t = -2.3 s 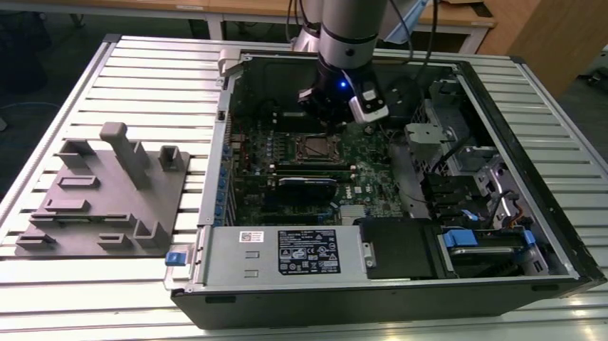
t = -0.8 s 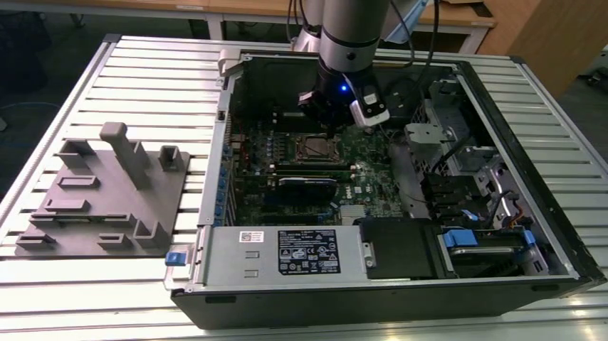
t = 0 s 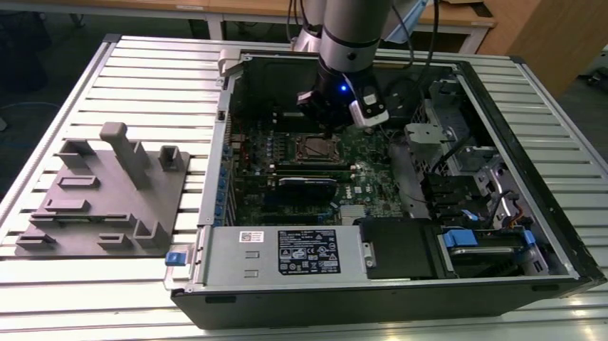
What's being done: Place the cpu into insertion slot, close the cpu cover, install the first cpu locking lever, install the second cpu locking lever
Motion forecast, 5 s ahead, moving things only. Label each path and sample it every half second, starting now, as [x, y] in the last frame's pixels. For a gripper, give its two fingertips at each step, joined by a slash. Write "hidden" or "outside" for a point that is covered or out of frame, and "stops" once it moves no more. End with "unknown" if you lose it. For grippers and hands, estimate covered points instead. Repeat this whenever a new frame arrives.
gripper: [328, 136]/[328, 136] [328, 137]/[327, 137] [328, 140]/[328, 140] [329, 144]/[328, 144] [329, 144]/[329, 144] [329, 143]/[329, 143] [329, 147]/[329, 147] [327, 148]/[327, 148] [322, 149]/[322, 149] [320, 151]/[319, 151] [316, 151]/[316, 151]

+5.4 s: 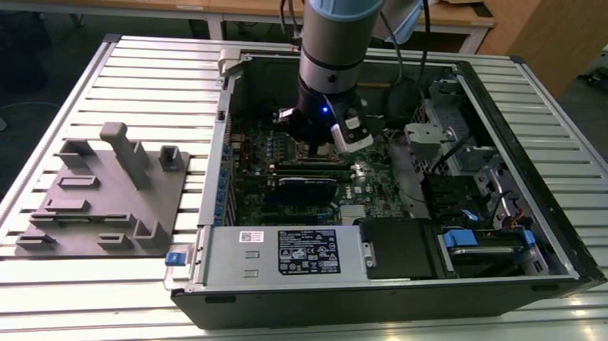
gripper: [314, 152]/[313, 152] [310, 154]/[310, 154] [308, 156]/[308, 156] [308, 158]/[307, 158] [306, 160]/[306, 160] [303, 161]/[303, 161] stops

